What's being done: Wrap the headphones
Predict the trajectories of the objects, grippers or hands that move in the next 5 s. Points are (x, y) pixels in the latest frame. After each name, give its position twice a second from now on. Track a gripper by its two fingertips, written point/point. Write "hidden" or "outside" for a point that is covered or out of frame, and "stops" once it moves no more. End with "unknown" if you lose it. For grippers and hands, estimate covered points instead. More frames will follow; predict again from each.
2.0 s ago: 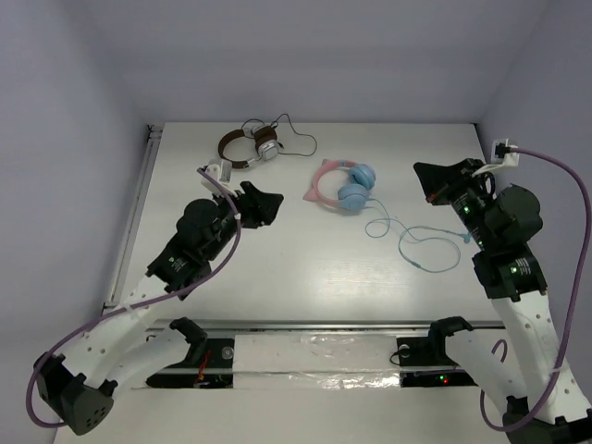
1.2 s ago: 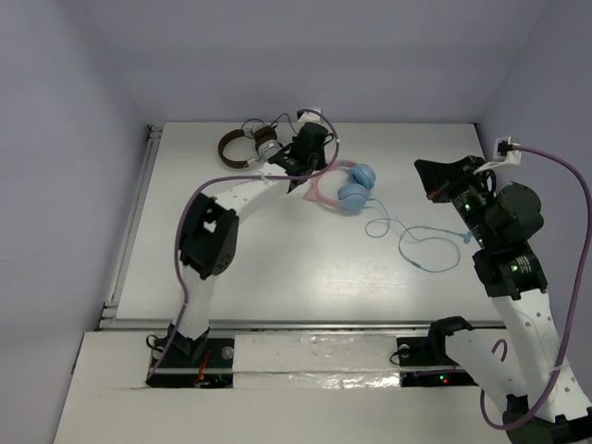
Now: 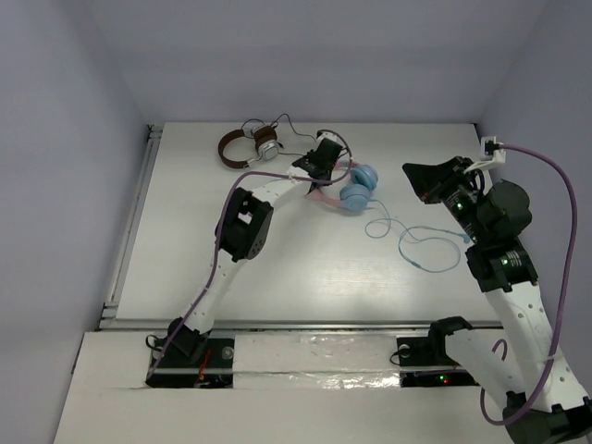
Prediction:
pink and blue cat-ear headphones: (345, 186) (347, 186) (316, 127) (303, 114) (303, 105) (291, 85) (282, 129) (314, 202) (339, 260) (353, 275) (349, 260)
robot's left gripper: (316, 180)/(322, 181) (317, 178)/(321, 179) (284, 116)/(289, 116) (267, 106)/(272, 105) (269, 93)/(274, 93) (259, 79)/(264, 77) (238, 141)/(243, 139) (277, 200)/(283, 199) (305, 254)/(310, 255) (328, 258)/(332, 260) (329, 241)/(332, 244)
robot's right gripper: (404, 164)/(405, 164) (399, 166)/(399, 166) (369, 170)/(386, 169) (353, 193)/(366, 185) (349, 194)/(358, 187) (351, 206)/(351, 206) (366, 178)/(366, 178) (366, 150)/(366, 150) (349, 136)/(349, 136) (340, 148)/(340, 148) (342, 166)/(342, 166)

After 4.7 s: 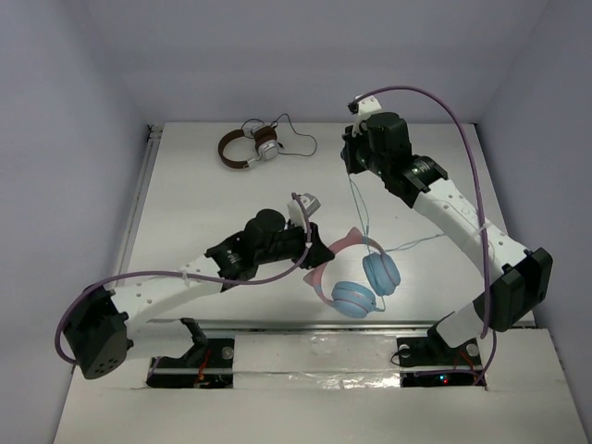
pink and blue cat-ear headphones: (355, 274) (344, 251) (334, 229) (330, 207) (330, 197) (329, 191) (312, 177) (284, 161) (265, 157) (277, 184) (290, 213)
robot's left gripper: (331, 253)/(335, 255) (322, 235)/(326, 237) (299, 211)/(303, 212) (291, 197)/(295, 197) (292, 188)/(297, 188) (291, 181)/(295, 181) (269, 169)/(273, 169) (236, 164)/(241, 162) (215, 170)/(221, 167) (227, 182)/(233, 180) (249, 206)/(255, 205)
robot's right gripper: (343, 153)/(343, 153) (342, 171)/(342, 171) (332, 200)/(332, 200) (314, 220)/(320, 214) (314, 212)/(324, 204) (312, 220)/(327, 213) (316, 233)/(328, 230) (318, 251)/(318, 251) (320, 257)/(320, 257) (326, 244)/(326, 244) (325, 230)/(325, 230)

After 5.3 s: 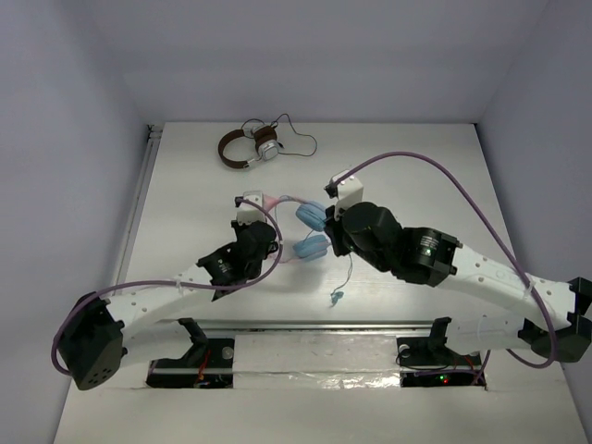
pink and blue cat-ear headphones: (297, 229) (304, 249) (304, 251) (309, 248) (309, 236) (313, 221) (315, 213) (316, 209) (318, 203) (320, 195) (314, 179)
robot's left gripper: (256, 225)/(262, 224) (265, 241)/(270, 241) (265, 243)/(270, 243) (270, 237)/(276, 238) (269, 222)/(275, 223) (271, 206)/(277, 207) (272, 198)/(278, 199) (272, 196)/(278, 197) (274, 191)/(280, 192) (275, 185)/(281, 185) (267, 174)/(273, 173)
robot's right gripper: (325, 227)/(325, 227) (328, 208)/(328, 208) (342, 196)/(344, 195) (338, 194)/(345, 192) (340, 199)/(344, 198) (325, 225)/(341, 222) (322, 241)/(333, 241) (322, 254)/(333, 255) (321, 262)/(329, 263) (324, 273)/(324, 273) (301, 297)/(301, 297)

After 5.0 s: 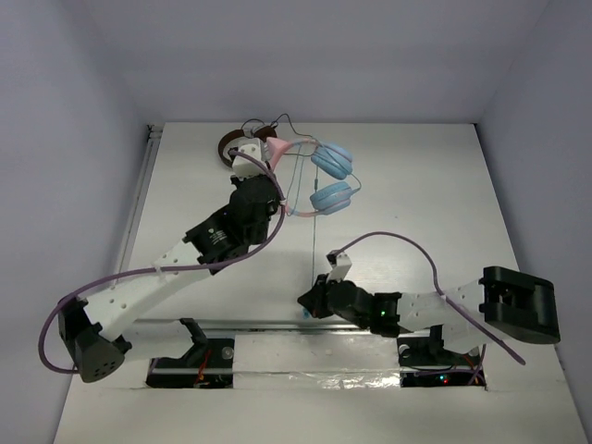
pink and blue cat-ear headphones: (314, 178) (306, 198) (314, 238) (321, 258) (319, 265) (324, 281) (325, 279) (325, 275) (326, 278) (330, 279) (336, 276)
robot's left gripper: (267, 174)/(273, 174) (264, 197)/(270, 196) (272, 233)/(277, 233) (281, 251)/(286, 251) (275, 258)/(280, 259) (281, 269)/(287, 271) (296, 261)/(301, 264) (289, 258)/(294, 261) (294, 254)/(299, 258) (299, 256)/(304, 259) (301, 253)/(306, 256)
robot's right gripper: (298, 299)/(298, 299) (280, 308)/(280, 308) (292, 276)/(292, 276) (313, 248)/(313, 248) (316, 249)/(316, 249) (324, 260)/(324, 260) (341, 247)/(341, 247) (339, 244)/(339, 244) (343, 229)/(346, 227) (334, 238)/(348, 232) (332, 241)/(352, 238)

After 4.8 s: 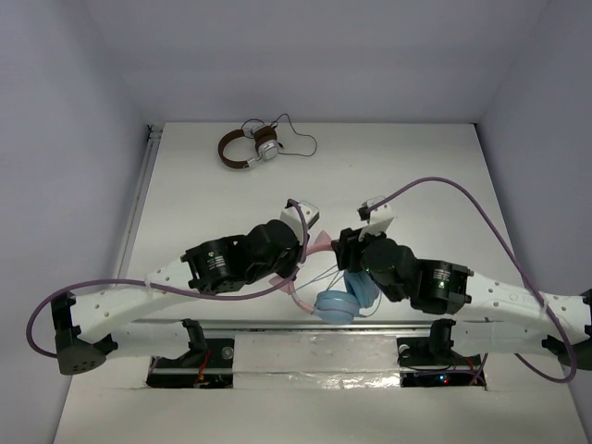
pink and blue cat-ear headphones: (332, 280) (340, 270) (339, 270) (340, 264) (336, 255) (331, 246) (332, 240) (343, 280) (341, 290) (336, 275) (334, 263)
robot's left gripper: (300, 255)/(306, 258) (305, 249)/(310, 252) (304, 251)/(309, 253) (304, 245)/(310, 246) (301, 238)/(306, 239) (291, 226)/(296, 227) (293, 223)/(299, 223) (310, 259)/(316, 260) (306, 276)/(311, 277) (304, 257)/(310, 257) (286, 227)/(314, 225)
robot's right gripper: (332, 240)/(349, 234) (349, 224)/(367, 227) (346, 214)/(366, 226) (358, 193)/(364, 212) (351, 209)/(369, 220) (355, 224)/(371, 229) (381, 207)/(403, 213) (418, 210)/(418, 210) (415, 214)/(415, 214) (407, 217)/(407, 217) (396, 208)/(396, 208)

